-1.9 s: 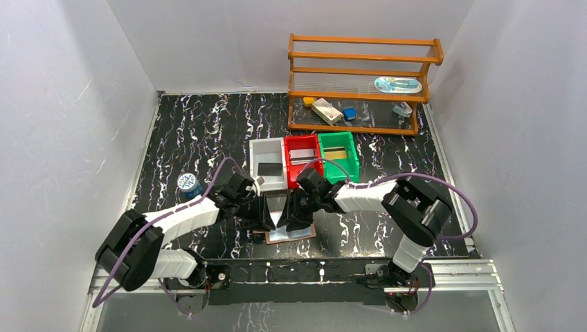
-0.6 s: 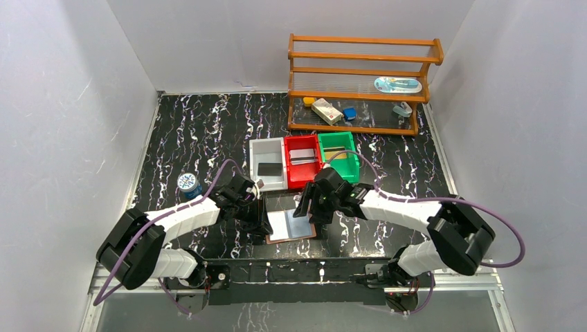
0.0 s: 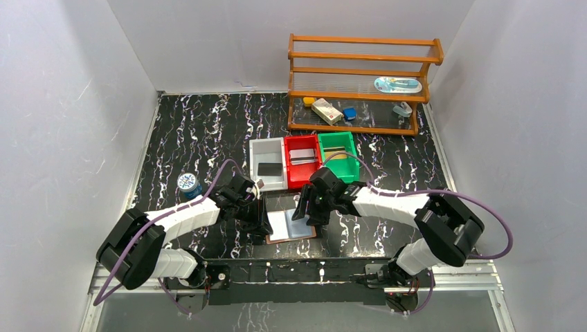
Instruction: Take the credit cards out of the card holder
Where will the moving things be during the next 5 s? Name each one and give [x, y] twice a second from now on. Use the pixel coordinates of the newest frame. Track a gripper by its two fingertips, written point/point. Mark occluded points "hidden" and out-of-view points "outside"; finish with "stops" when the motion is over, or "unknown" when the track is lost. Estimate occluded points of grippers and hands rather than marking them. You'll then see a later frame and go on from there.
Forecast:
robot's right gripper: [293, 218]/[306, 223] [288, 218]/[299, 222] [291, 213]/[304, 217] [294, 218]/[307, 222] [290, 220]/[303, 223] [282, 219]/[294, 222] [266, 219]/[277, 223] [270, 221]/[282, 225] [274, 219]/[283, 223] [287, 207]/[302, 211] [292, 218]/[306, 221]

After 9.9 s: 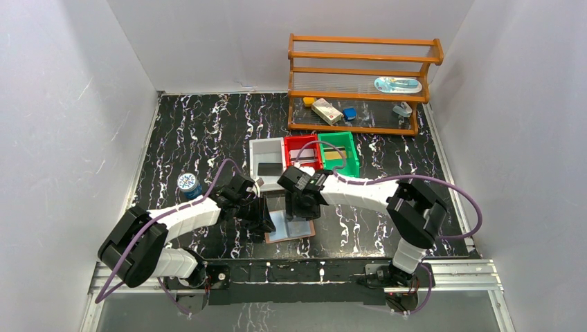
robot's right gripper: [290, 219]/[306, 219] [287, 219]/[305, 217] [290, 222]/[306, 221] [287, 221]/[304, 219] [287, 224]/[306, 222] [288, 224]/[306, 222] [287, 222]/[303, 221] [286, 220]/[305, 219] [286, 223]/[305, 222] [288, 224]/[304, 222] [278, 220]/[294, 220]

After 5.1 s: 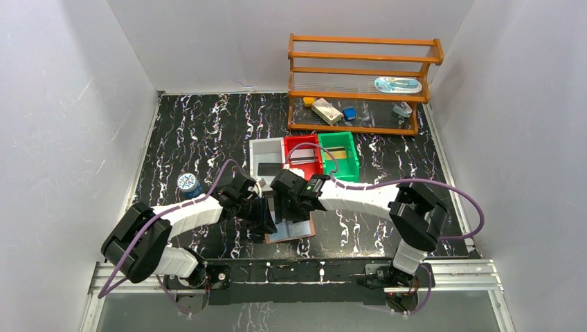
robot's left gripper: [272, 231]/[276, 230] [272, 231]/[276, 230] [272, 231]/[276, 230] [272, 231]/[276, 230] [273, 231]/[277, 230] [262, 226]/[267, 225] [257, 221]/[264, 219] [272, 225]/[279, 223] [270, 230]/[276, 228] stops
robot's right gripper: [277, 221]/[293, 221] [287, 222]/[305, 221] [287, 224]/[306, 223] [287, 223]/[302, 222] [278, 219]/[293, 219] [264, 219]/[279, 220] [277, 214]/[292, 217] [280, 216]/[291, 221] [280, 220]/[289, 224] [282, 224]/[288, 226] [286, 225]/[286, 225]

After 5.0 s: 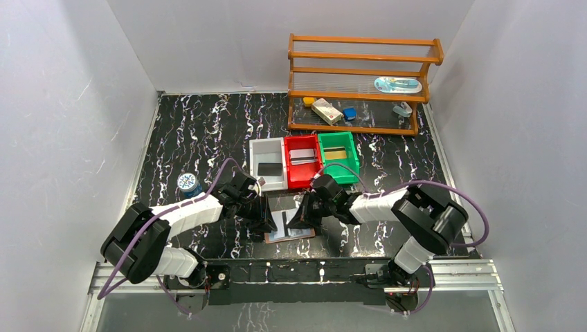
grey credit card with black stripe: [281, 225] [282, 225] [281, 226] [281, 225] [285, 224] [290, 222] stops
robot's left gripper: [270, 230]/[276, 229] [270, 231]/[275, 230] [271, 232]/[276, 231] [271, 232]/[276, 231] [270, 231]/[277, 230] [270, 225]/[282, 222] [277, 217]/[288, 214] [281, 209]/[290, 207] [283, 226]/[288, 225] stops
robot's right gripper: [289, 225]/[289, 225] [287, 223]/[290, 225] [285, 222]/[287, 224] [285, 224]/[285, 224] [293, 221]/[293, 221] [296, 218]/[296, 218] [297, 222]/[297, 222] [297, 221]/[297, 221] [296, 221]/[296, 221] [295, 221]/[296, 222] [300, 220]/[300, 220]

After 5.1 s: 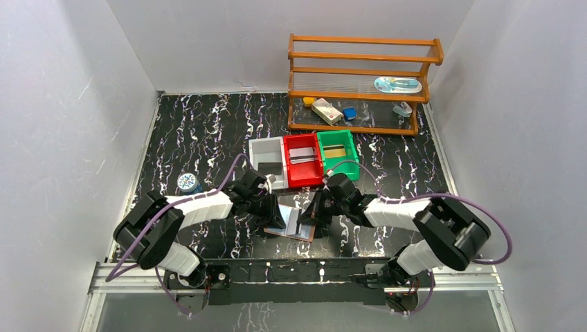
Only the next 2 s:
grey credit card with black stripe: [294, 221] [302, 194] [305, 171] [300, 157] hidden
robot's left gripper: [282, 226]/[285, 226] [275, 216]/[282, 214] [242, 203]/[266, 197] [233, 210]/[259, 203] [233, 210]/[258, 203]
robot's right gripper: [298, 220]/[298, 220] [304, 203]/[304, 203] [313, 162]/[313, 162] [311, 153]/[311, 153] [304, 150]/[304, 150]

